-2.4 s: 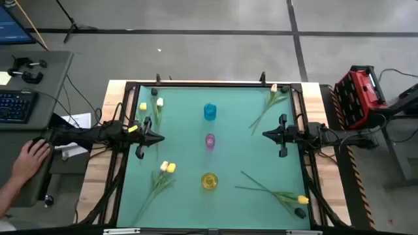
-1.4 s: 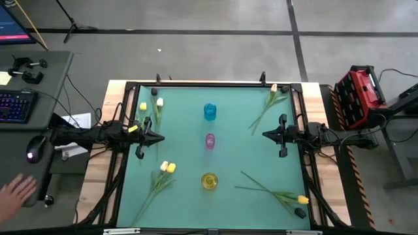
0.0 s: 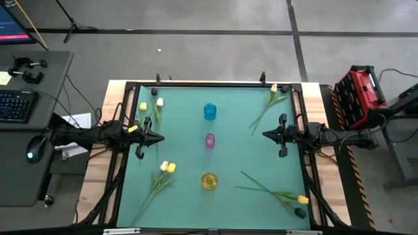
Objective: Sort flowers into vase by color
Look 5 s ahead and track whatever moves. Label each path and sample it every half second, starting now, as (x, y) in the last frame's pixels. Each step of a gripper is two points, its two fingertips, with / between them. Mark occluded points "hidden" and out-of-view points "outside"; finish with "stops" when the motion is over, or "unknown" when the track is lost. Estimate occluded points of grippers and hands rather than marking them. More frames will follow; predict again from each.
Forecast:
robot's right gripper: (262, 134)/(262, 134) (262, 134)/(262, 134) (262, 134)/(262, 134) (262, 134)/(262, 134) (262, 134)/(262, 134) (262, 134)/(262, 134) (262, 134)/(262, 134) (262, 134)/(262, 134) (262, 134)/(262, 134) (279, 119)/(279, 119) (269, 99)/(269, 99)

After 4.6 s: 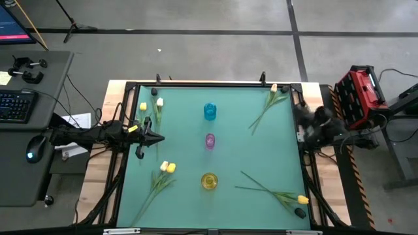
pale peach tulip: (266, 106) (266, 106) (266, 106) (266, 106) (266, 106) (265, 105) (261, 95) (239, 72) (218, 69) (214, 71) (212, 76)
black tulip: (271, 104) (271, 104) (271, 104) (271, 104) (271, 104) (271, 104) (277, 106) (281, 108) stops
robot's right gripper: (295, 103)/(295, 103) (268, 99)/(268, 99) (263, 104)/(269, 106) (259, 101)/(266, 103) (261, 104)/(268, 106) (260, 104)/(267, 106) (261, 103)/(261, 103) (233, 74)/(233, 74) (213, 74)/(213, 74) (212, 76)/(212, 76) (211, 78)/(211, 78)

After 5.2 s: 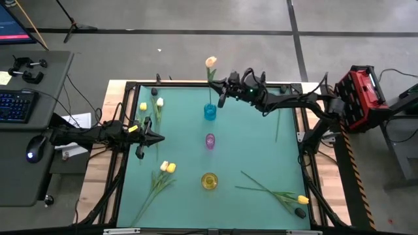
pale peach tulip: (210, 78) (210, 88) (213, 88) stops
robot's left gripper: (164, 139)/(164, 139) (164, 139)/(164, 139) (164, 139)/(164, 139) (164, 139)/(164, 139) (164, 139)/(164, 139) (164, 139)/(164, 139) (164, 138)/(164, 138) (162, 113)/(162, 113) (160, 121)/(166, 123) stops
robot's right gripper: (208, 83)/(208, 83) (208, 90)/(210, 87) (219, 107)/(224, 98) (238, 135)/(243, 127) (242, 160)/(245, 150) (258, 151)/(262, 140) (257, 145)/(264, 141) (252, 139)/(259, 135) (252, 133)/(260, 130) stops

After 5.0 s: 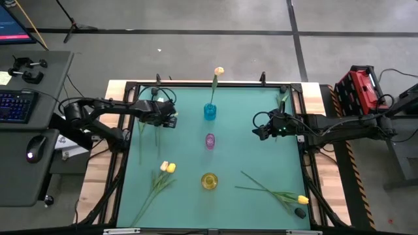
pale peach tulip: (160, 123) (169, 101) (180, 59) (195, 69) (205, 76) (208, 82) (210, 85) stops
robot's left gripper: (158, 122)/(164, 123) (169, 105)/(170, 105) (186, 65)/(186, 65) (205, 75)/(205, 75) (209, 81)/(209, 81) (210, 84)/(210, 84) (199, 89)/(203, 95) (179, 117)/(182, 124) (149, 164)/(155, 169) (144, 188)/(151, 193) (144, 186)/(151, 191)

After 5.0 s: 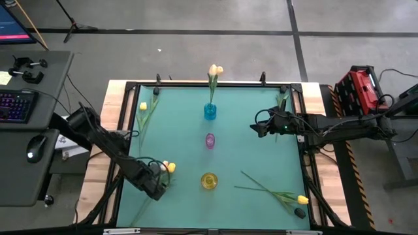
pale peach tulip: (153, 187) (157, 163) (161, 139) (185, 97) (204, 80) (202, 82) (201, 84) (199, 86) (192, 89) stops
robot's left gripper: (144, 186)/(151, 191) (150, 177)/(151, 178) (162, 141)/(162, 141) (194, 91)/(194, 91) (208, 85)/(208, 85) (206, 85)/(206, 85) (206, 87)/(207, 89) (204, 92)/(208, 99) (194, 94)/(199, 103) (188, 96)/(193, 105) (167, 75)/(176, 83)

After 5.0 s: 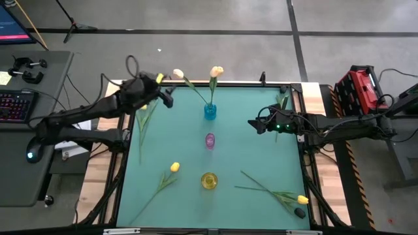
yellow tulip: (161, 187) (161, 187) (161, 187) (161, 187) (161, 187) (161, 187) (161, 187) (162, 184) (170, 169) (178, 155) (182, 146)
robot's left gripper: (167, 75)/(176, 83) (168, 63)/(168, 64) (178, 64)/(178, 64) (185, 62)/(185, 62) (168, 58)/(168, 58) (178, 114)/(178, 114) (160, 175)/(162, 180) (157, 181)/(161, 190) (159, 181)/(162, 190) (168, 174)/(169, 174) (197, 123)/(197, 123)
robot's right gripper: (248, 121)/(255, 119) (248, 121)/(255, 119) (248, 121)/(255, 119) (248, 121)/(255, 119) (247, 119)/(253, 117) (247, 118)/(253, 115) (245, 125)/(249, 121) (243, 124)/(245, 121) (244, 129)/(244, 126) (244, 128)/(244, 124) (246, 124)/(245, 118)

